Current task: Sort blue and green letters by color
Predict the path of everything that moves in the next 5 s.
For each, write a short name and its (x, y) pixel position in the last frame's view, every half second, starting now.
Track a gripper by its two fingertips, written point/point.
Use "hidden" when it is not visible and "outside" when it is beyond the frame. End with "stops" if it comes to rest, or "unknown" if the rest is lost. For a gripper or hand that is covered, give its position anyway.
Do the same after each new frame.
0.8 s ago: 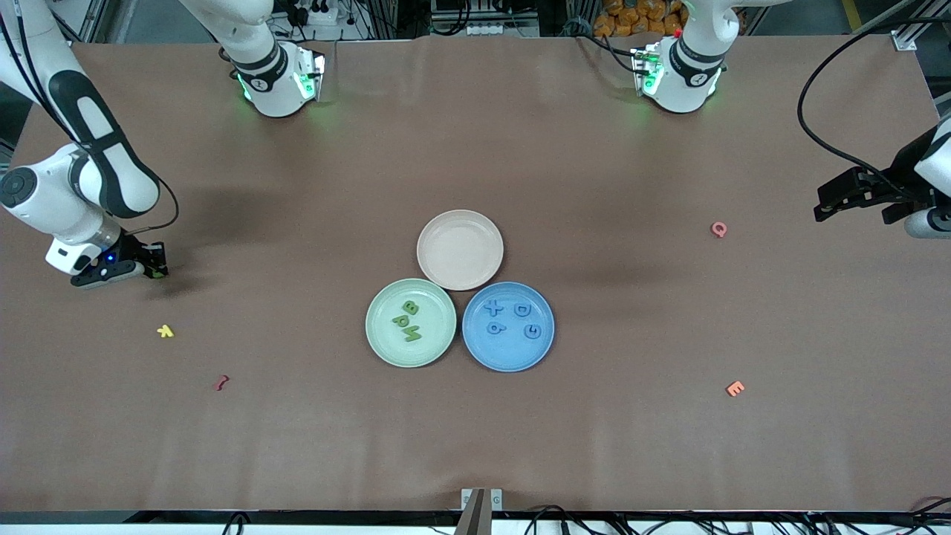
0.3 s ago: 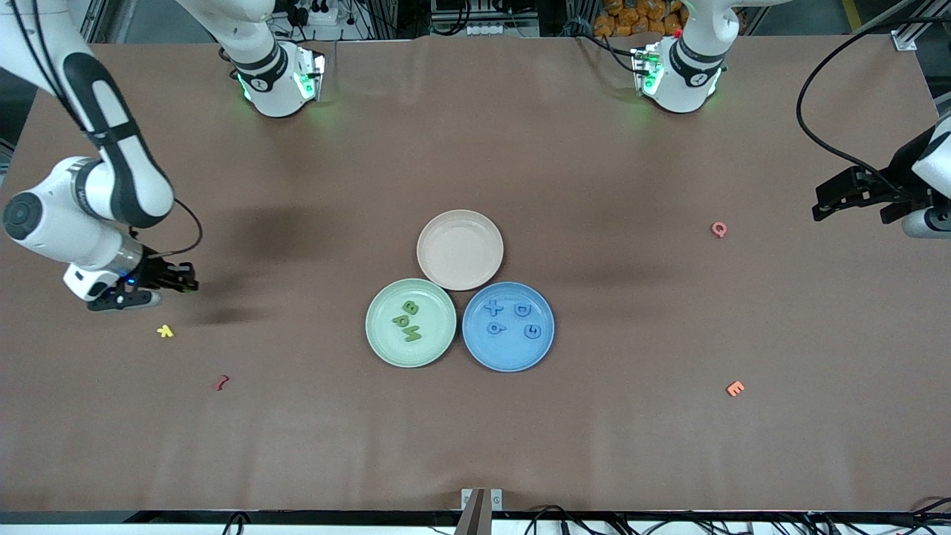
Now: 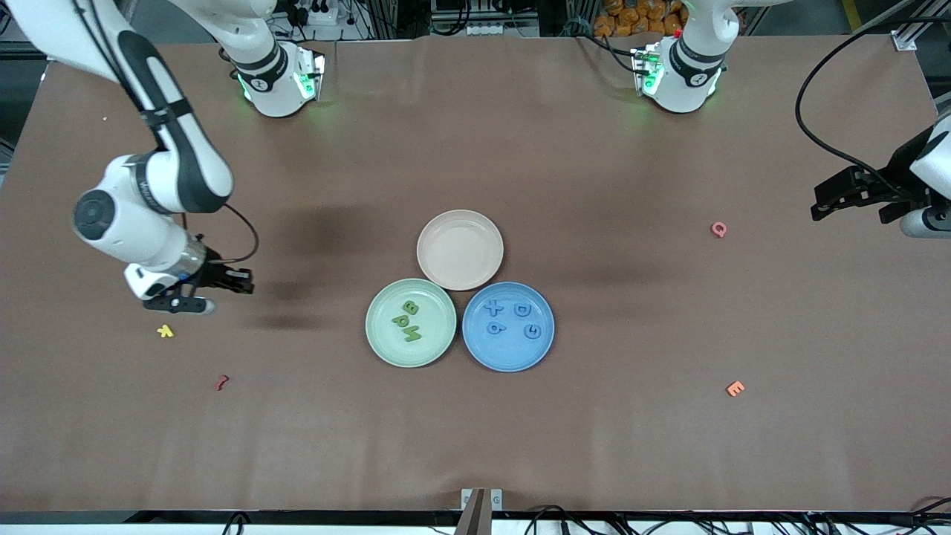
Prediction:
robot's right gripper: (239, 289)/(250, 289) (320, 288)/(330, 292) (364, 298)/(374, 303) (384, 308)/(402, 320) (347, 302)/(381, 325) (221, 274)/(271, 286) (122, 240)/(176, 241) (87, 225)/(145, 227) (61, 212)/(125, 215) stops

